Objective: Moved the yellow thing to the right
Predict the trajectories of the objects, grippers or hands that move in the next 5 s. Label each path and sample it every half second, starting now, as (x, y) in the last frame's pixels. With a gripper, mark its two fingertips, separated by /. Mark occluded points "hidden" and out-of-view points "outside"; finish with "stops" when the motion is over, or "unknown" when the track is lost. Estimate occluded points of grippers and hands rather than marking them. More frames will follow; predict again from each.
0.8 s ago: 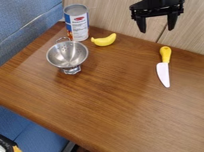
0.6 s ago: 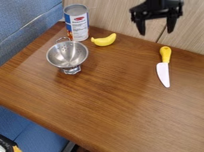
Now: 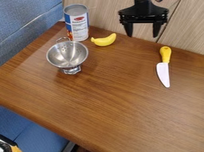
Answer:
yellow toy banana: (104, 41) (104, 41) (104, 41) (105, 41) (107, 40) (107, 41) (110, 31) (124, 36) (144, 65) (154, 85) (163, 105)
black robot gripper: (130, 36)/(155, 37) (111, 29)/(132, 33) (96, 28)/(116, 35) (98, 37)/(116, 42) (101, 41)/(114, 45) (102, 44)/(112, 47) (105, 35)/(115, 36) (117, 39)/(130, 38) (135, 66)/(150, 66) (145, 86)/(160, 87) (154, 105)/(170, 108)

